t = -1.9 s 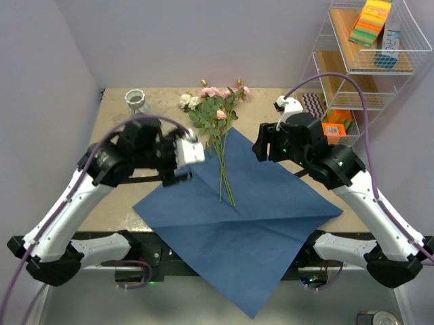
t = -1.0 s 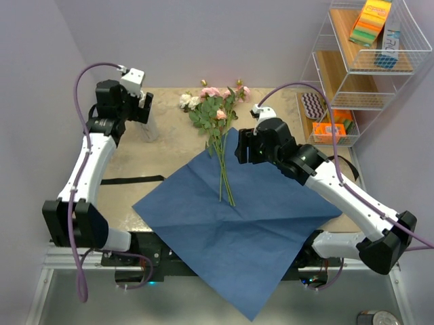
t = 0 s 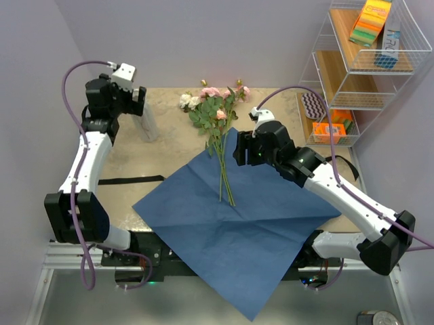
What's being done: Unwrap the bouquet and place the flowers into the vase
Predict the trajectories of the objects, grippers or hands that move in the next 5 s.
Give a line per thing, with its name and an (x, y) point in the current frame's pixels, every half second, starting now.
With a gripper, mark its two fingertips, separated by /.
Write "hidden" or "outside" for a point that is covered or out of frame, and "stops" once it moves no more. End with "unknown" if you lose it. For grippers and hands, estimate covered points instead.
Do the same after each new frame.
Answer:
white ceramic vase: (142, 116) (142, 116) (142, 116) (142, 116) (141, 116) (144, 120) (154, 130) (165, 142) stops
robot's left gripper: (118, 91)/(143, 99) (130, 78)/(148, 94) (130, 87)/(146, 103) (133, 95)/(144, 105) (142, 104)/(146, 107) (146, 107)/(148, 109) (159, 118)/(161, 121) (169, 133)/(170, 136) (165, 121)/(177, 139) (157, 98)/(175, 120) (126, 119)/(150, 134)
robot's right gripper: (234, 154)/(250, 151) (235, 155)/(250, 152) (235, 156)/(251, 153) (235, 156)/(251, 152) (235, 155)/(250, 152) (235, 156)/(248, 153) (236, 158)/(249, 156) (238, 163)/(250, 161) (238, 165)/(250, 162) (235, 166)/(248, 164) (219, 156)/(228, 153)

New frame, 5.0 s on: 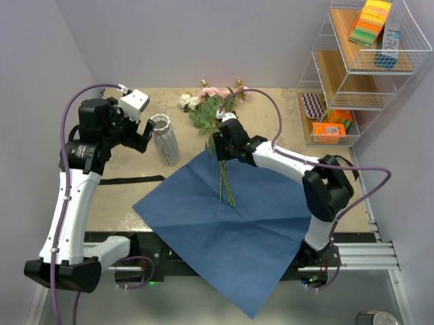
pink rose stem: (216, 130) (216, 130) (216, 130) (216, 130) (212, 124) (211, 80) (180, 47) (156, 42) (143, 48) (154, 66) (163, 72)
robot's left gripper: (126, 121)/(151, 135) (127, 122)/(152, 136) (128, 125)/(152, 139) (128, 125)/(152, 139) (128, 124)/(152, 138) (125, 122)/(150, 135) (98, 110)/(126, 113) (93, 123)/(120, 125) stops
robot's right gripper: (218, 154)/(227, 152) (210, 144)/(214, 143) (215, 135)/(219, 133) (214, 139)/(219, 138) (215, 140)/(215, 140) (214, 107)/(214, 107) (173, 59)/(173, 59) (143, 36)/(143, 36) (141, 63)/(141, 63) (146, 90)/(155, 83) (148, 120)/(164, 104)

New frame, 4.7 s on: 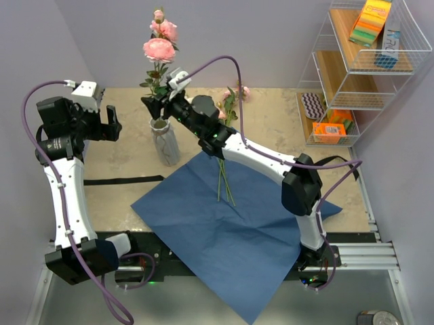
pink rose stem: (160, 73) (166, 71) (170, 70) stops
white rose stem: (204, 138) (204, 138) (204, 138) (204, 138) (203, 138) (200, 137) (197, 137) (215, 114) (242, 85) (203, 54) (154, 34)
robot's right gripper: (142, 98)/(154, 89) (178, 133)/(194, 117) (222, 142)/(230, 138) (214, 149)/(221, 146) (206, 151)/(212, 147) (205, 152)/(211, 149) (206, 149)/(206, 149) (216, 121)/(216, 121) (245, 123)/(245, 123) (232, 70)/(232, 70) (151, 53)/(151, 53)

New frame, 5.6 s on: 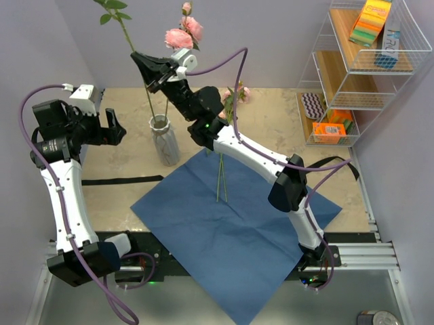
white rose stem: (128, 39) (130, 38) (125, 55) (129, 79) (122, 81) stops
pink rose stem: (229, 129) (229, 129) (229, 129) (229, 129) (229, 129) (229, 129) (229, 129) (229, 128) (235, 116) (242, 105) (213, 82)
robot's right gripper: (132, 53)/(132, 53) (135, 51)/(135, 51) (139, 82)/(139, 82) (145, 103)/(156, 95) (184, 129)/(198, 120) (227, 136)/(240, 135) (223, 125)/(232, 125) (224, 130)/(232, 130) (225, 131)/(226, 131) (236, 113)/(236, 113) (219, 80)/(219, 80)

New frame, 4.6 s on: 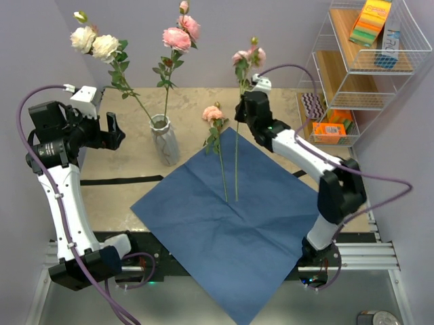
pink rose stem: (243, 103) (209, 79) (174, 54) (151, 46) (146, 62) (142, 76) (140, 87) (132, 92) (122, 94) (113, 96) (114, 94)
peach rose stem: (218, 145) (218, 145) (218, 145) (218, 145) (218, 145) (218, 145) (218, 145) (217, 144) (217, 142) (216, 136) (212, 101)
robot's left gripper: (98, 129)/(124, 134) (107, 123)/(131, 132) (110, 119)/(133, 131) (111, 120)/(134, 132) (111, 122)/(134, 135) (110, 122)/(134, 134) (108, 120)/(133, 132) (109, 122)/(133, 133) (108, 132)/(132, 142) (73, 128)/(107, 132) (35, 80)/(78, 80)
robot's right gripper: (238, 108)/(238, 108) (213, 73)/(213, 73) (160, 36)/(160, 36) (141, 51)/(141, 51) (141, 75)/(141, 75) (146, 109)/(157, 99) (187, 134)/(208, 121) (223, 150)/(233, 147) (216, 147)/(225, 145) (220, 143)/(220, 143) (217, 104)/(217, 104)

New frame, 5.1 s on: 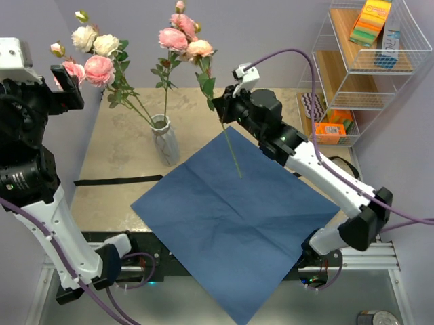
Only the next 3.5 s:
pink rose stem: (170, 70) (134, 87) (131, 85) (131, 81) (131, 79) stops
peach rose stem: (212, 93) (184, 90) (174, 77) (166, 63) (161, 55) (160, 62) (160, 78) (159, 96)
robot's left gripper: (31, 76)/(75, 75) (25, 76)/(70, 72) (34, 79)/(75, 75) (41, 77)/(81, 74) (45, 77)/(85, 76) (51, 77)/(89, 77) (52, 79)/(90, 79) (58, 87)/(95, 88)
robot's right gripper: (212, 101)/(212, 101) (190, 107)/(190, 107) (204, 57)/(204, 57) (163, 59)/(163, 59) (161, 53)/(161, 53) (162, 69)/(162, 69) (151, 111)/(166, 103) (171, 119)/(197, 108)

